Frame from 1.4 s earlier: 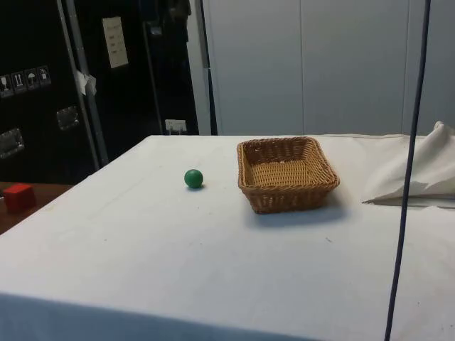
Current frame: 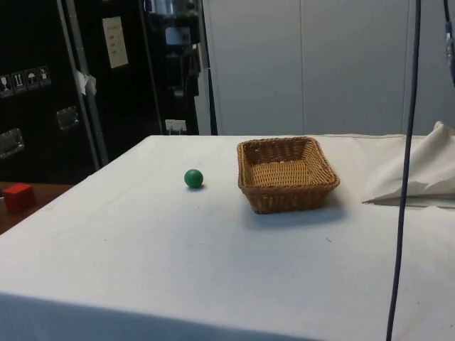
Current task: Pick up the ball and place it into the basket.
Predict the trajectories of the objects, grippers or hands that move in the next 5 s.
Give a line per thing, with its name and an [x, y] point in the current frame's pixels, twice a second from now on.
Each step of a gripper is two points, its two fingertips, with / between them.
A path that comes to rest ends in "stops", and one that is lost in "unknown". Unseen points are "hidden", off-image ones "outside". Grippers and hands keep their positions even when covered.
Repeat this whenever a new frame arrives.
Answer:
green ball: [193, 178] [193, 178] [193, 178] [193, 178] [193, 178] [193, 179] [194, 177] [198, 162] [213, 140] [231, 122] [250, 115]
robot gripper: [178, 97]/[193, 94] [182, 128]/[195, 119] [184, 152]/[197, 139] [185, 172]/[198, 157] [186, 186]/[199, 169] [187, 188]/[198, 174] [190, 186]/[197, 176] [195, 170]/[201, 161] [210, 149]/[216, 140] [228, 130]/[233, 123] [249, 124]/[252, 116]

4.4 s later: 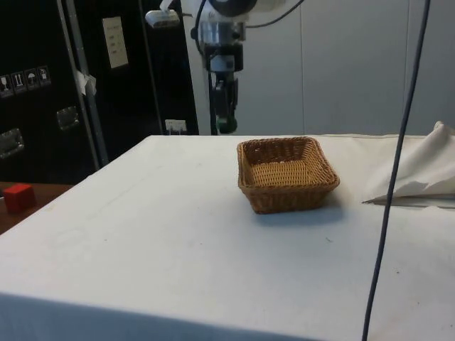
green ball: [227, 124] [247, 112] [264, 126] [278, 142] [281, 156] [281, 163] [286, 170] [277, 170] [267, 171] [259, 172] [259, 172]
robot gripper: [224, 132]/[229, 125] [245, 121]/[249, 114] [263, 135]/[265, 127] [279, 150]/[278, 142] [281, 165]/[280, 156] [281, 172]/[280, 163] [279, 174]/[279, 160] [279, 168]/[278, 153] [274, 147]/[276, 135] [266, 126]/[271, 118] [250, 108]/[256, 101]

